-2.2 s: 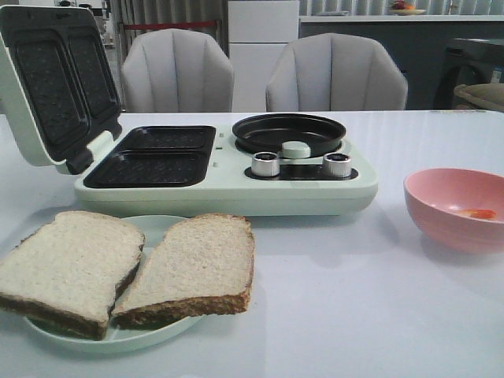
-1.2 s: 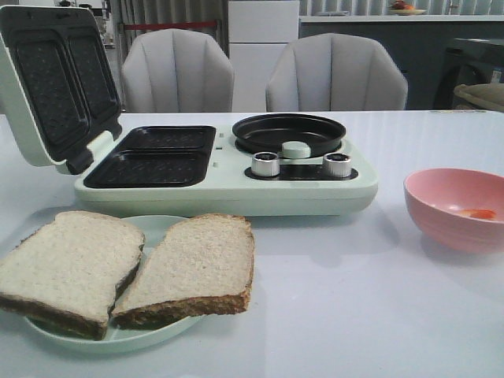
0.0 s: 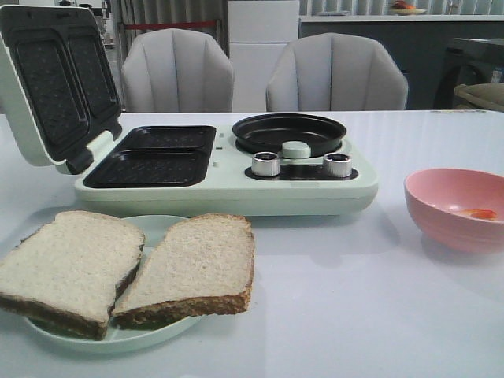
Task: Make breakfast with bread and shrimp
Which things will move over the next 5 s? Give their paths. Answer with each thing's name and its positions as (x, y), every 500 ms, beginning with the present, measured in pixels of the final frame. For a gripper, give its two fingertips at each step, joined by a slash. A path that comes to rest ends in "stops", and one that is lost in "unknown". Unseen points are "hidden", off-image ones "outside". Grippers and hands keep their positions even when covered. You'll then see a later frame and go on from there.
bread slice: (68, 271) (68, 271) (68, 271) (68, 271) (68, 271) (68, 271) (68, 271) (68, 271) (68, 271) (64, 250) (72, 183)
robot's left gripper: outside outside outside outside outside outside (6, 236)/outside (27, 244)/outside (30, 251)/(3, 297) (22, 246)/(12, 266) outside

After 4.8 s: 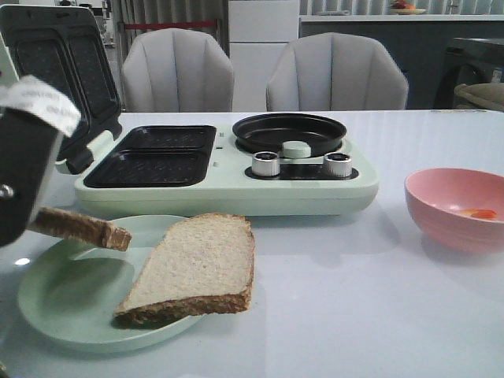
bread slice: (60, 224) (98, 96) (142, 59) (162, 81) (168, 126) (170, 125) (173, 127) (172, 128) (172, 135) stops
robot's left gripper: (1, 183)/outside (26, 36)/(27, 58) (89, 4)/(91, 20) (127, 36)/(129, 49) (139, 105)/(140, 116) (146, 105)/(149, 125) (130, 89)/(149, 119) (110, 59)/(142, 82) outside/(119, 7) outside outside

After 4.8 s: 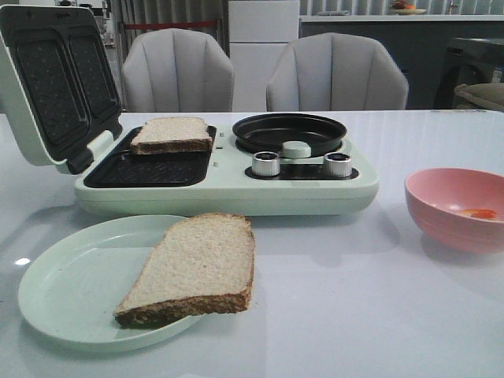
robot's right gripper: outside outside outside outside outside outside outside outside (335, 165)/(370, 196) (262, 219)/(295, 243) (224, 234)/(254, 256)

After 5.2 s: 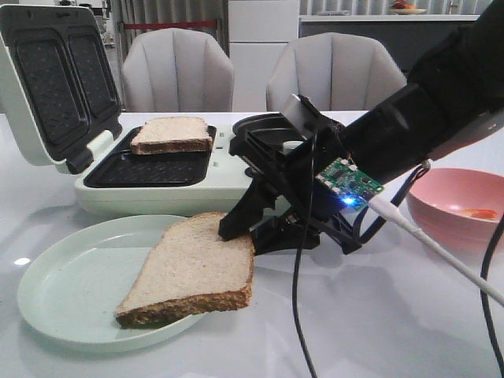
bread slice: (192, 268) (175, 194) (157, 119) (151, 123) (152, 135) (154, 147) (154, 153) stops
robot's right gripper: (223, 232)/(245, 249) (216, 163)/(233, 178) (173, 40)/(189, 58) (158, 88)/(172, 102) (161, 110)/(195, 132) (231, 22)/(276, 33) outside outside outside stops

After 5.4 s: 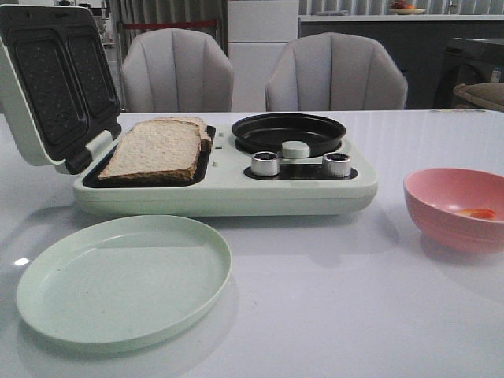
mint green sandwich maker lid: (58, 86) (58, 86) (58, 86) (69, 87) (120, 101) (147, 129) (148, 133) stops
robot's left gripper: outside outside outside outside (123, 6)/outside (187, 59)/(201, 46) (186, 71)/(222, 47) outside outside stops

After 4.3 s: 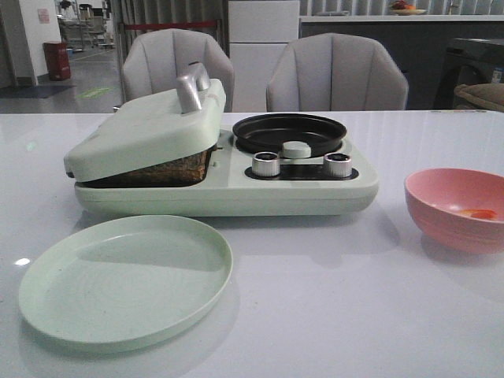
pink bowl: (465, 209) (465, 209) (465, 209) (465, 209) (465, 209) (465, 209) (447, 194) (406, 81) (338, 41) (302, 47) (290, 66)
orange shrimp: (476, 215) (476, 215) (476, 215) (476, 215) (476, 215) (476, 215) (450, 199) (400, 90) (335, 67) (304, 80) (302, 97)
robot's right gripper: outside outside outside outside outside (500, 173)/outside (496, 195)/outside (464, 71)/(480, 74) (368, 25)/(382, 28) (335, 28)/(348, 26) (314, 41)/(326, 35)

